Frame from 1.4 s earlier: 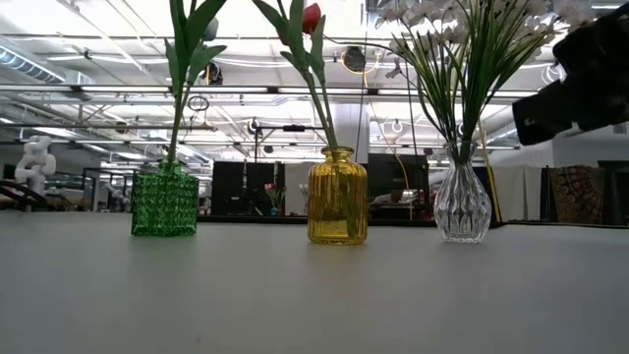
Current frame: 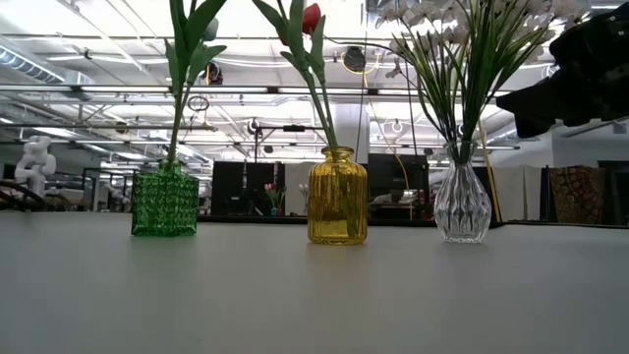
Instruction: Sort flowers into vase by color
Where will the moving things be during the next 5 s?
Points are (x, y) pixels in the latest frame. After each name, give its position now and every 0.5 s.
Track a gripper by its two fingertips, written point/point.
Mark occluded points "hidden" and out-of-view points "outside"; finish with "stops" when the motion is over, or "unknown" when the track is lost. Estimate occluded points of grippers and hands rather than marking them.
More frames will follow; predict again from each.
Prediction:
robot's left gripper: outside outside outside (91, 0)/outside (97, 3)/(96, 2) (135, 59)/(135, 59) (139, 55)/(139, 55) (149, 65)/(149, 65) (152, 73)/(152, 72) stops
robot's right gripper: (497, 103)/(497, 103) (499, 92)/(499, 92) (501, 86)/(501, 86) stops

